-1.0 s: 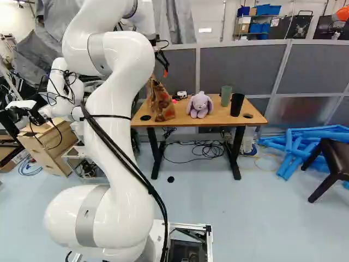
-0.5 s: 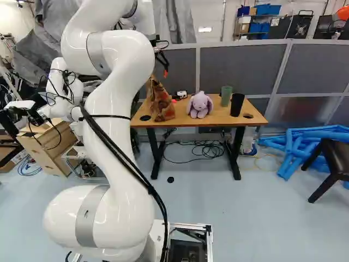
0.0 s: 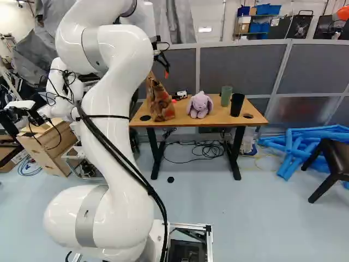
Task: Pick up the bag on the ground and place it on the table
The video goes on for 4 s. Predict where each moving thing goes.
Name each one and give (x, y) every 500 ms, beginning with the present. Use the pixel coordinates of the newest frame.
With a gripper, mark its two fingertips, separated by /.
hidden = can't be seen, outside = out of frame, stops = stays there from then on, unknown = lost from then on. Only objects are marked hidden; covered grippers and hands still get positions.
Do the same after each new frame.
black gripper with orange fingertips: (142, 79)/(166, 77) (144, 82)/(168, 80) (146, 85)/(170, 83) (148, 90)/(172, 88) (149, 95)/(174, 93) (149, 100)/(175, 98) (148, 106)/(175, 105) (145, 115)/(174, 114) (143, 121)/(174, 120)

